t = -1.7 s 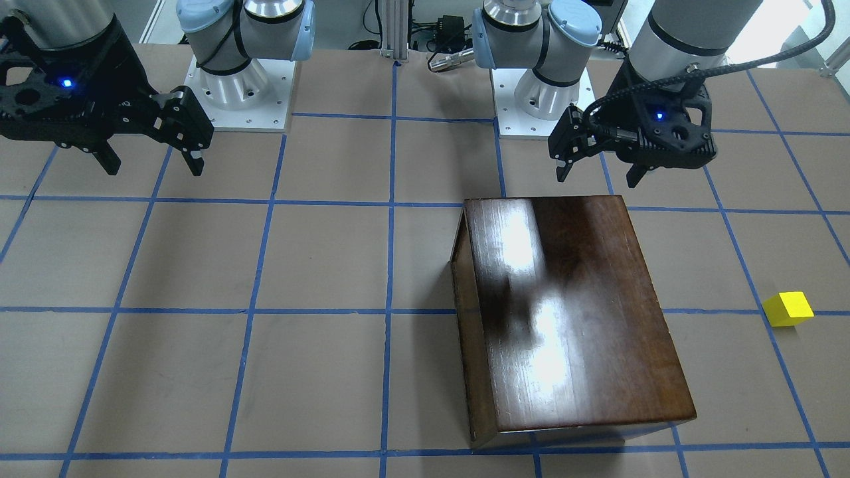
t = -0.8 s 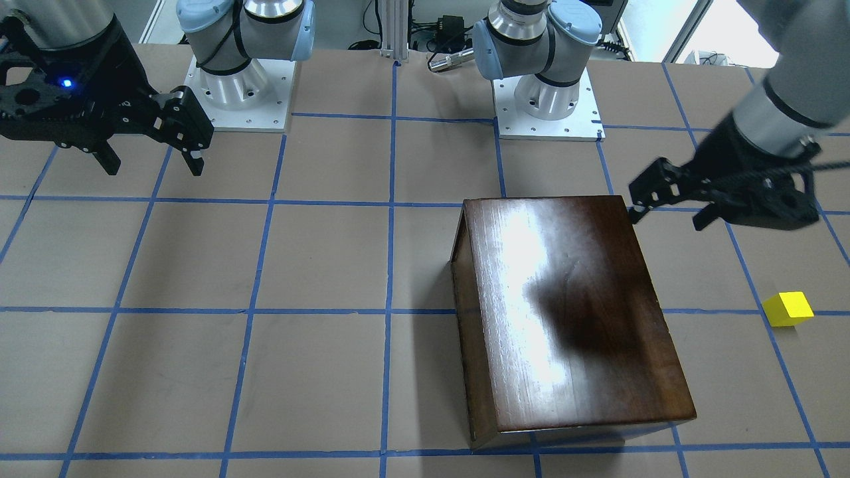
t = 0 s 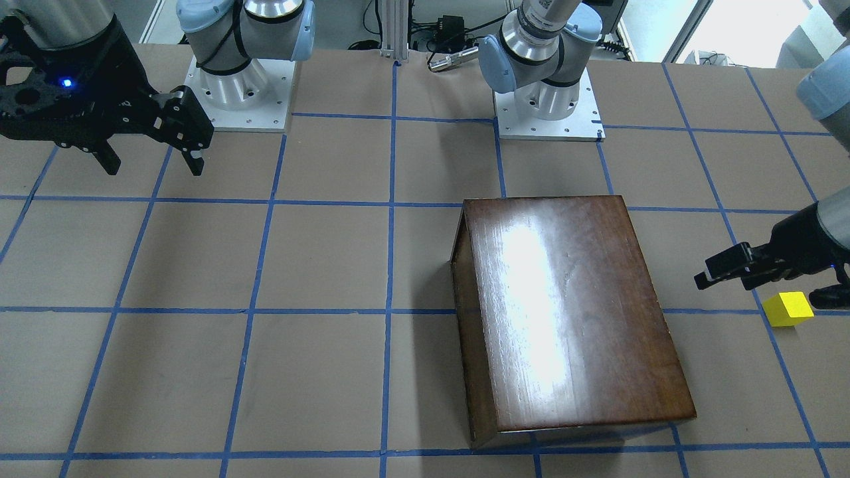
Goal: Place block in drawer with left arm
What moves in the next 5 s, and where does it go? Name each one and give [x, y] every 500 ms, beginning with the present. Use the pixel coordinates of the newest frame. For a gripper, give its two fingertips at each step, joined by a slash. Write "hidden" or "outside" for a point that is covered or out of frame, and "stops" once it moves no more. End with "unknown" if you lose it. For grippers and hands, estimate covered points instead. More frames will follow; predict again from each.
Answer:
robot's left gripper: [739, 285]/[696, 284] [710, 302]/[668, 303] [697, 308]/[655, 307] [696, 310]/[654, 309] [697, 313]/[655, 312] [691, 314]/[650, 312] [688, 317]/[647, 315] [687, 320]/[646, 317] [693, 320]/[651, 317] [698, 319]/[656, 317] [707, 316]/[665, 315]

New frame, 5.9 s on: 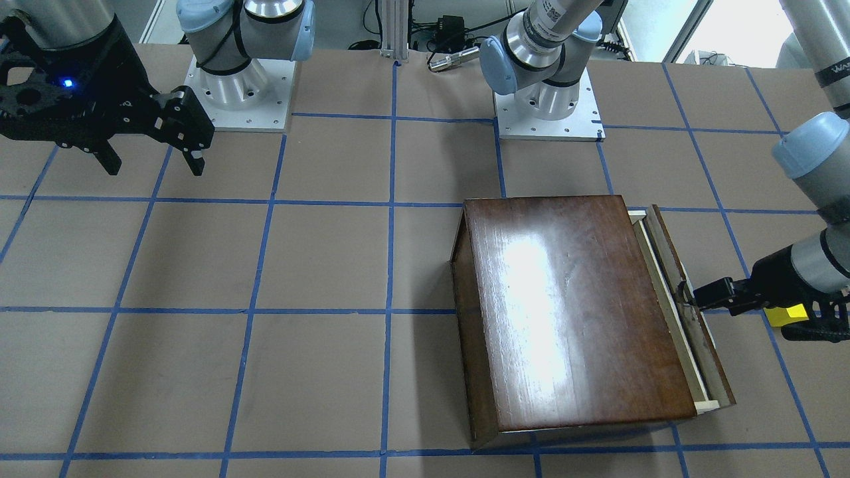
light wooden drawer with dark front: [612, 309] [625, 308] [636, 307] [645, 306] [652, 305] stops
robot's left gripper: [726, 311]/[686, 310] [740, 306]/[701, 306] [749, 303]/[710, 303] [760, 299]/[722, 299] [762, 299]/[724, 298] [763, 299]/[725, 298] [764, 299]/[726, 298] [781, 285]/[742, 284] [804, 263]/[761, 259] [841, 258]/[791, 248] outside/[808, 250]

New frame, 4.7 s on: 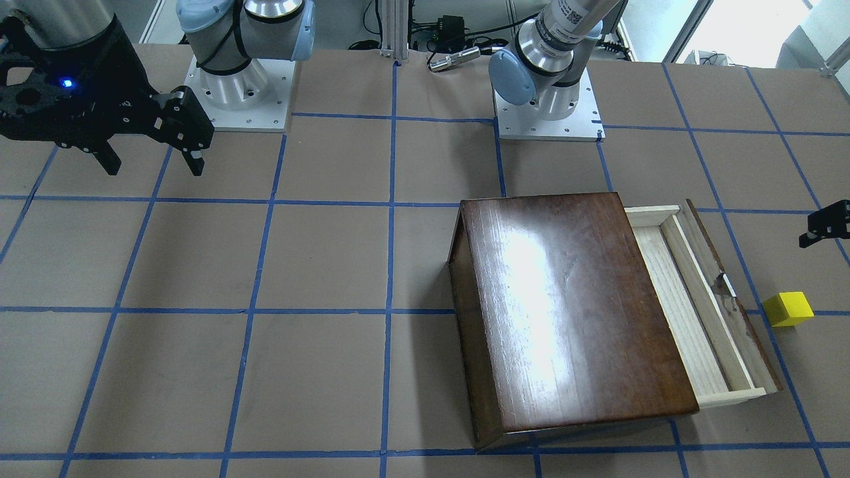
robot's left gripper: outside/[801, 245] outside/[814, 260] [847, 315]/[808, 275] [823, 319]/[793, 278] [808, 327]/[781, 286] [802, 327]/[777, 286] [799, 329]/[773, 289] [796, 332]/[772, 292] [790, 331]/[769, 294] [784, 326]/[770, 301] [787, 324]/[774, 300]

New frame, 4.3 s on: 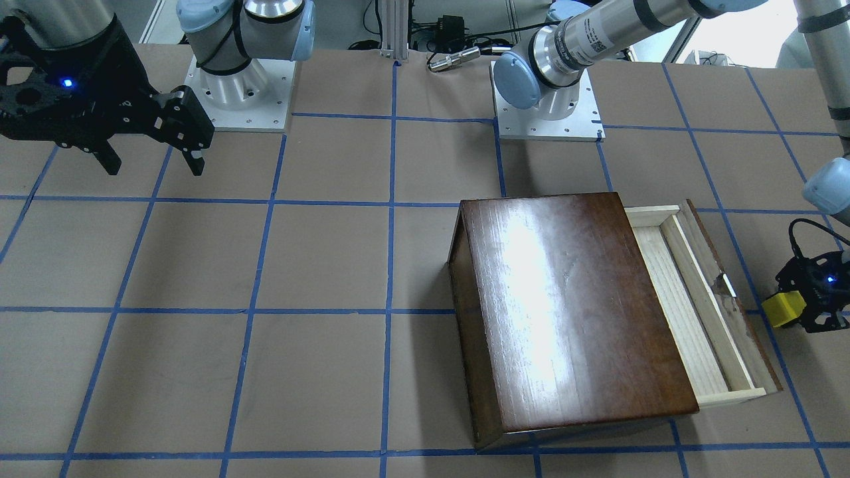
yellow block: [784, 308] [795, 301] [806, 295] [786, 288] [757, 281] [728, 278] [703, 286] [685, 295] [683, 306] stops
robot's left gripper: [785, 327]/[770, 300] [784, 325]/[771, 301] [803, 317]/[788, 293] [815, 290]/[799, 263] [781, 285]/[766, 255] [728, 303]/[713, 271] [697, 313]/[683, 283] [684, 316]/[672, 287] [680, 329]/[665, 296] [696, 331]/[675, 289] [734, 303]/[702, 259]

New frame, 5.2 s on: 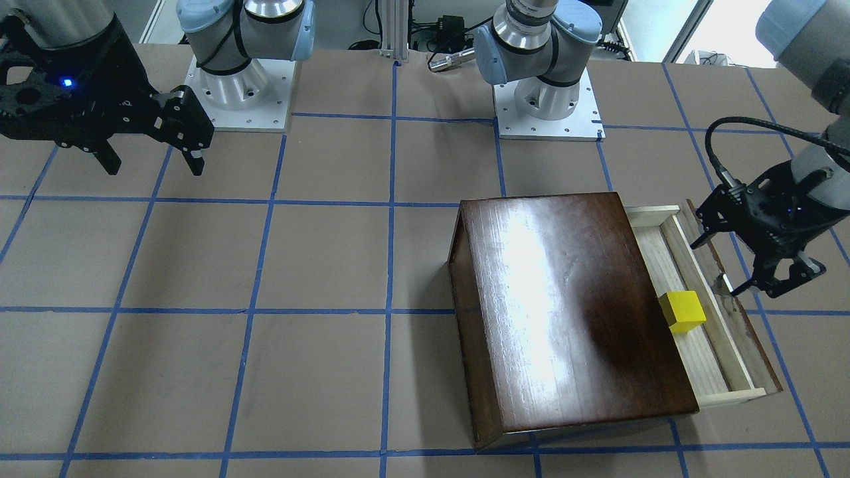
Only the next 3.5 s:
robot's left gripper: [730, 292]/[693, 249] [664, 265]/[617, 230] [620, 244]/[561, 224] [615, 198]/[549, 191] [618, 176]/[553, 173] stops

